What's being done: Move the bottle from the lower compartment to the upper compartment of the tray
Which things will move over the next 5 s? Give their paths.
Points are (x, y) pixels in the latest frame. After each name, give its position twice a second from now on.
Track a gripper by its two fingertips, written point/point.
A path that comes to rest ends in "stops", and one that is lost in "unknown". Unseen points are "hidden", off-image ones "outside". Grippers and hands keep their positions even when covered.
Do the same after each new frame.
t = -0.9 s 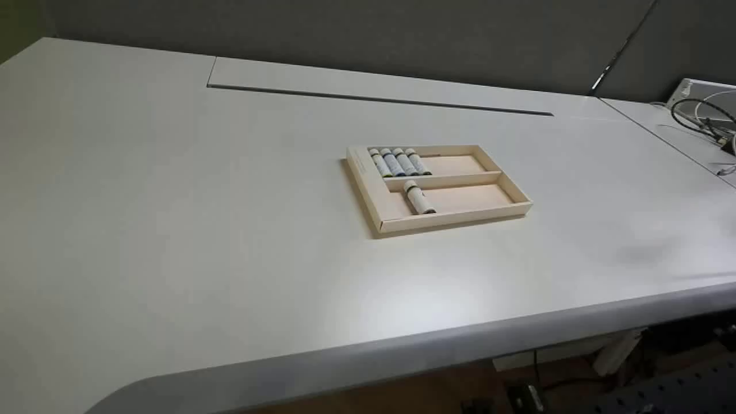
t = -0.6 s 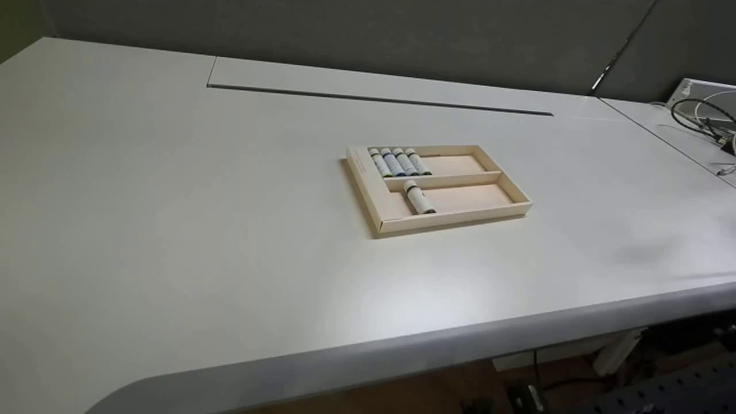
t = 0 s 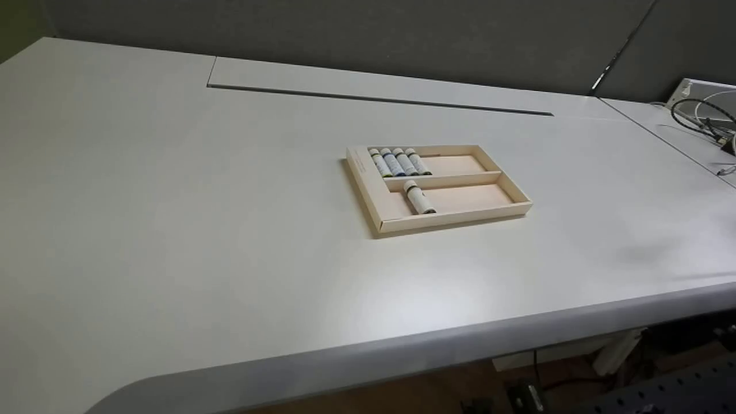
small white bottle: (420, 199) (420, 199) (420, 199) (420, 199) (420, 199) (420, 199) (420, 199) (423, 199) (427, 198) (438, 188) (452, 172)
gripper: outside (668, 22)/(618, 16) (567, 73)/(536, 85) (522, 95)/(479, 109) (509, 103)/(465, 114) (483, 120)/(442, 131) (467, 165)/(428, 177) (447, 185)/(415, 197) (430, 199)/(418, 204) (432, 188)/(420, 192) (463, 170)/(452, 172)

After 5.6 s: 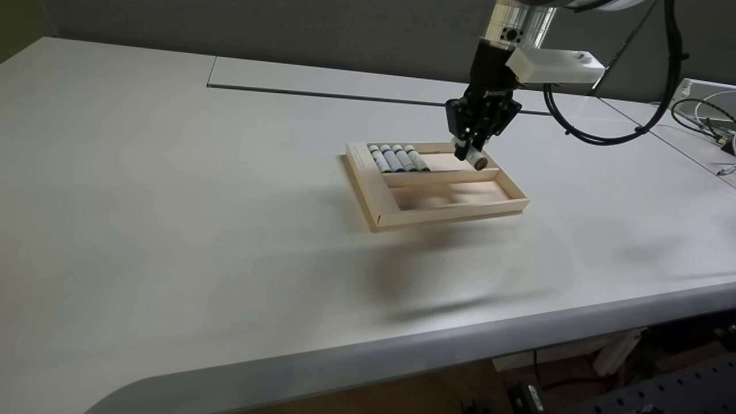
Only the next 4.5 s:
small white bottle: (469, 153) (461, 149) (452, 148) (442, 154) (432, 157) (428, 156) (426, 156) (426, 156) (426, 156) (420, 156)
gripper: (471, 155)/(460, 157) (464, 148)/(453, 149) (452, 149)/(441, 151) (441, 155)/(431, 156) (435, 160)/(424, 161) (442, 141)/(413, 144) (444, 131)/(429, 132) (443, 151)/(442, 151) (437, 160)/(437, 160) (427, 155)/(427, 155)

